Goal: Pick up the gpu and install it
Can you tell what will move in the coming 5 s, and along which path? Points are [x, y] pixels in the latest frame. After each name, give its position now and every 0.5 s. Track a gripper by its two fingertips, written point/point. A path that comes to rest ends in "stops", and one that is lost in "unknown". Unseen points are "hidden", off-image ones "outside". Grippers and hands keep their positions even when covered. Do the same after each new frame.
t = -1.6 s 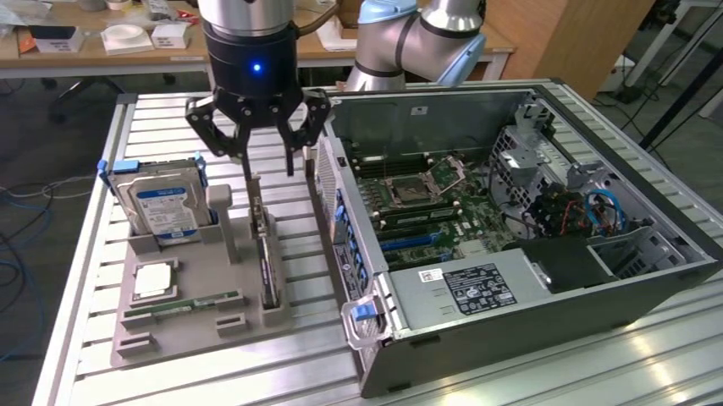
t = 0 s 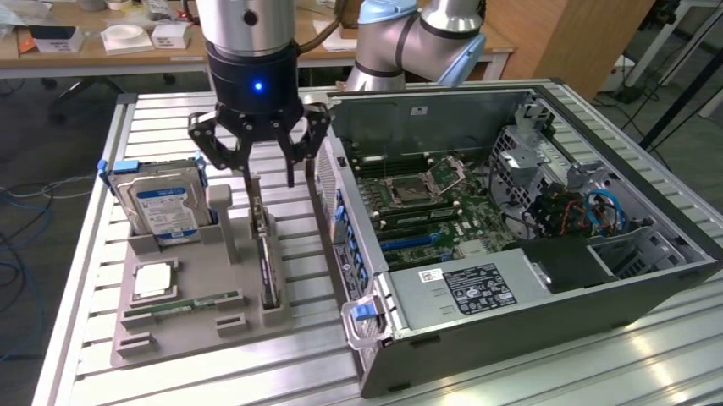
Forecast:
gripper: [286, 180]/[249, 184] [286, 183]/[249, 187] [286, 185]/[250, 189] [286, 188]/[250, 192] [286, 190]/[250, 195] [286, 193]/[251, 197] [286, 195]/[251, 199] [287, 198]/[251, 202] [287, 202]/[252, 206] [288, 206]/[252, 210] [287, 209]/[252, 214]

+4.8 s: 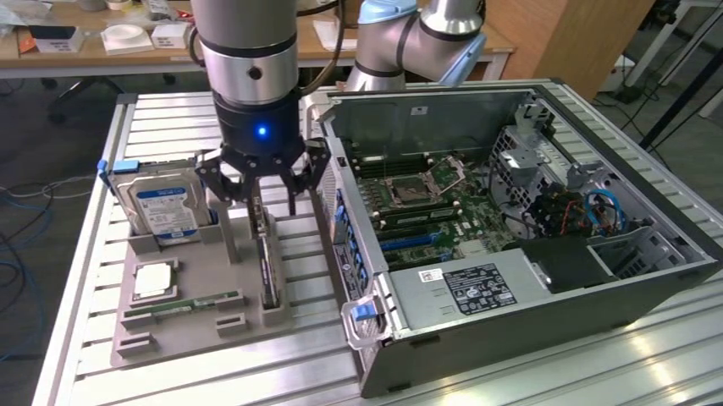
gripper: [288, 208]/[252, 212] [287, 211]/[252, 216] [286, 215]/[251, 219] [285, 218]/[250, 222] [283, 221]/[249, 226] [282, 235]/[248, 240] [283, 240]/[248, 245] [282, 244]/[248, 249] [282, 248]/[248, 253] stops

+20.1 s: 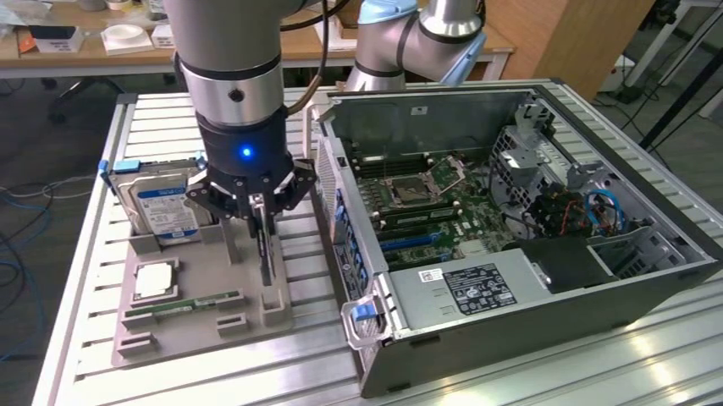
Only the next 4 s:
graphics card: [262, 228] [262, 227] [261, 225] [261, 224] [261, 224] [261, 222] [261, 219] stops

